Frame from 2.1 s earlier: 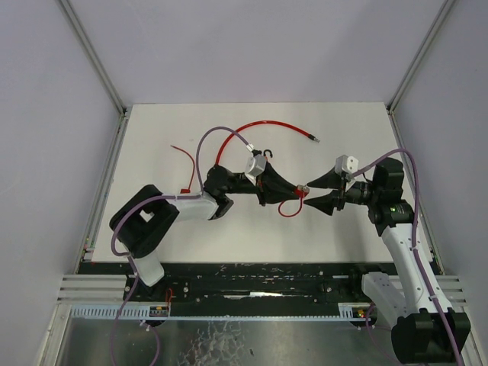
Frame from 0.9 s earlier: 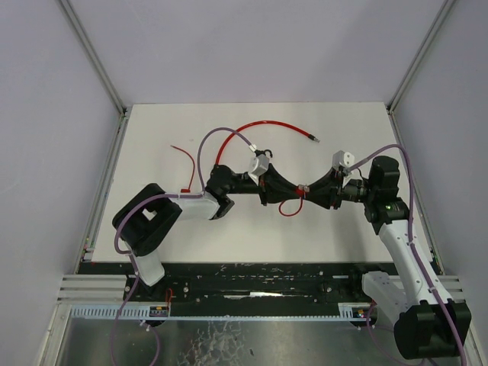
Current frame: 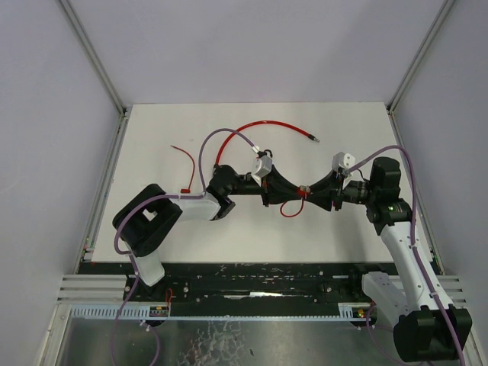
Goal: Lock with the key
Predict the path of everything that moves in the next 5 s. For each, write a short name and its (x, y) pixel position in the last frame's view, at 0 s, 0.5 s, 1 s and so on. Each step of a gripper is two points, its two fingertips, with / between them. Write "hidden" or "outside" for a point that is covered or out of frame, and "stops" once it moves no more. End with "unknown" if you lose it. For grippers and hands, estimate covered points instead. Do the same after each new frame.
red cable padlock: (296, 199) (295, 199) (295, 199) (294, 198) (294, 196) (295, 194) (297, 192) (296, 192) (295, 193) (291, 192) (285, 188)
small silver key: (306, 188) (305, 188) (304, 188) (304, 186) (303, 184) (305, 182) (307, 179) (306, 180) (306, 181) (301, 181) (296, 178)
robot's left gripper: (302, 191)/(302, 193) (302, 191)/(302, 193) (302, 191)/(302, 194) (301, 190)/(301, 193) (300, 185)/(300, 190) (298, 180)/(298, 187) (300, 183)/(300, 187) (302, 186)/(302, 186) (301, 189)/(301, 189) (296, 191)/(296, 191) (290, 184)/(290, 184)
robot's right gripper: (303, 198)/(305, 191) (305, 197)/(307, 189) (304, 195)/(305, 189) (304, 194)/(305, 189) (304, 190)/(304, 186) (306, 187)/(307, 183) (308, 184)/(309, 180) (308, 183)/(309, 178) (306, 188)/(307, 183) (301, 189)/(301, 185) (299, 194)/(303, 179)

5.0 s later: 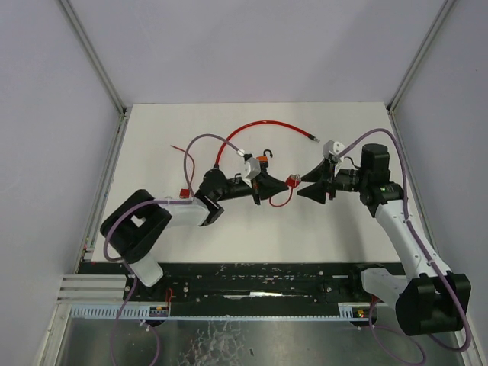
red cable padlock: (286, 189) (284, 187) (286, 198) (287, 201) (288, 204) (288, 206) (286, 194) (285, 174) (276, 156) (270, 161) (277, 171)
small silver key: (297, 178) (295, 184) (299, 200) (300, 204) (299, 206) (298, 207) (298, 195) (298, 176) (291, 161) (284, 166) (291, 176)
robot's left gripper: (290, 186)/(290, 186) (282, 184)/(282, 184) (287, 198)/(287, 198) (288, 201)/(288, 201) (289, 203)/(289, 203) (289, 204)/(289, 204) (285, 195)/(285, 195) (284, 179)/(284, 179) (279, 151)/(279, 151) (269, 157)/(269, 157) (282, 169)/(282, 169)
robot's right gripper: (298, 193)/(301, 180) (315, 207)/(316, 180) (310, 209)/(309, 199) (305, 208)/(303, 200) (301, 208)/(300, 203) (300, 208)/(300, 208) (301, 191)/(303, 183) (307, 185)/(317, 166) (320, 167)/(334, 156) (313, 173)/(323, 160) (312, 204)/(316, 181)

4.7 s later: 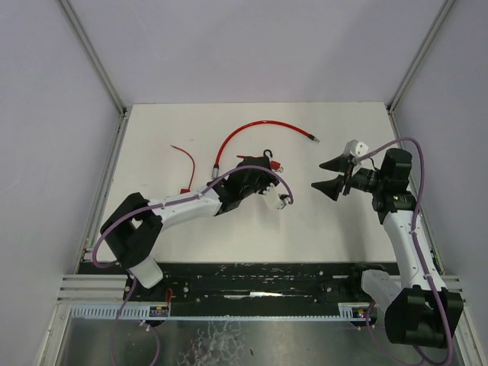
red cable padlock: (267, 163) (284, 177) (295, 190) (292, 203) (291, 210) (291, 210) (290, 210) (289, 210) (287, 211) stops
small silver key: (281, 169) (297, 182) (308, 194) (309, 203) (309, 207) (309, 207) (308, 207) (307, 206) (306, 206) stops
robot's left gripper: (270, 160)/(270, 160) (289, 180)/(289, 180) (293, 188)/(293, 188) (294, 204)/(294, 204) (295, 207)/(295, 207) (295, 207)/(295, 207) (295, 206)/(295, 206) (295, 205)/(295, 205) (292, 207)/(292, 207) (287, 210)/(287, 210) (291, 205)/(291, 205)
robot's right gripper: (312, 185)/(319, 166) (313, 205)/(315, 188) (312, 208)/(313, 199) (313, 208)/(313, 200) (308, 213)/(308, 206) (308, 211)/(307, 205) (307, 211)/(306, 205) (308, 207)/(307, 202) (304, 206)/(304, 206) (298, 208)/(298, 208) (302, 204)/(302, 204)

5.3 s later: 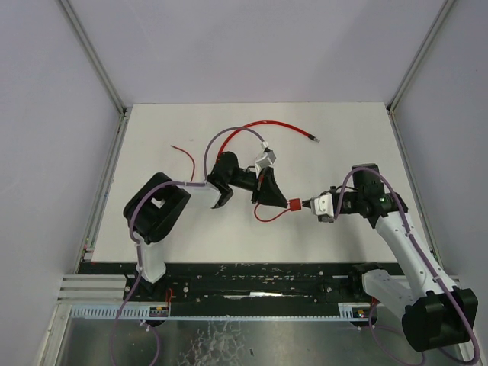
red cable padlock: (285, 208) (286, 204) (286, 203) (288, 196) (289, 193) (288, 196) (287, 201) (290, 200) (292, 196) (291, 191) (290, 188)
small silver key: (304, 204) (303, 200) (302, 200) (305, 194) (306, 192) (304, 194) (304, 199) (307, 199) (310, 196) (308, 190) (306, 186)
robot's left gripper: (291, 205)/(291, 205) (292, 197)/(292, 197) (291, 199)/(291, 199) (294, 188)/(294, 188) (291, 196)/(291, 196) (292, 193)/(292, 193) (294, 199)/(294, 199) (299, 204)/(299, 204) (298, 193)/(298, 193) (293, 189)/(293, 189) (294, 186)/(294, 186)
robot's right gripper: (302, 204)/(302, 204) (301, 191)/(301, 191) (301, 201)/(301, 201) (304, 193)/(304, 193) (302, 196)/(302, 196) (299, 190)/(299, 190) (303, 201)/(303, 201) (309, 207)/(307, 204) (313, 212)/(309, 195) (308, 195)/(313, 179) (309, 176)/(312, 173)

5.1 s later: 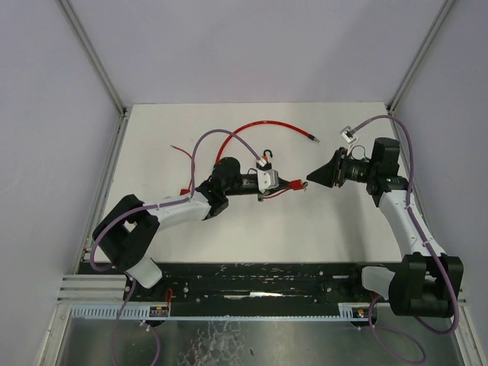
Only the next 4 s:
red cable padlock: (289, 187) (289, 189) (289, 191) (290, 198) (290, 198) (290, 198) (290, 198) (292, 196) (297, 191)
small silver key: (305, 185) (305, 188) (304, 190) (307, 198) (307, 199) (307, 200) (307, 199) (309, 197) (315, 192)
robot's left gripper: (294, 185)/(294, 185) (294, 186)/(294, 186) (294, 189)/(294, 189) (295, 198)/(295, 198) (296, 197)/(296, 197) (295, 198)/(295, 198) (296, 198)/(296, 198) (296, 197)/(296, 197) (300, 189)/(300, 189)
robot's right gripper: (307, 177)/(309, 175) (304, 183)/(305, 182) (303, 188)/(303, 188) (306, 198)/(306, 198) (313, 198)/(313, 191) (309, 202)/(309, 195) (306, 201)/(306, 198) (306, 198)/(306, 198) (314, 192)/(314, 192)

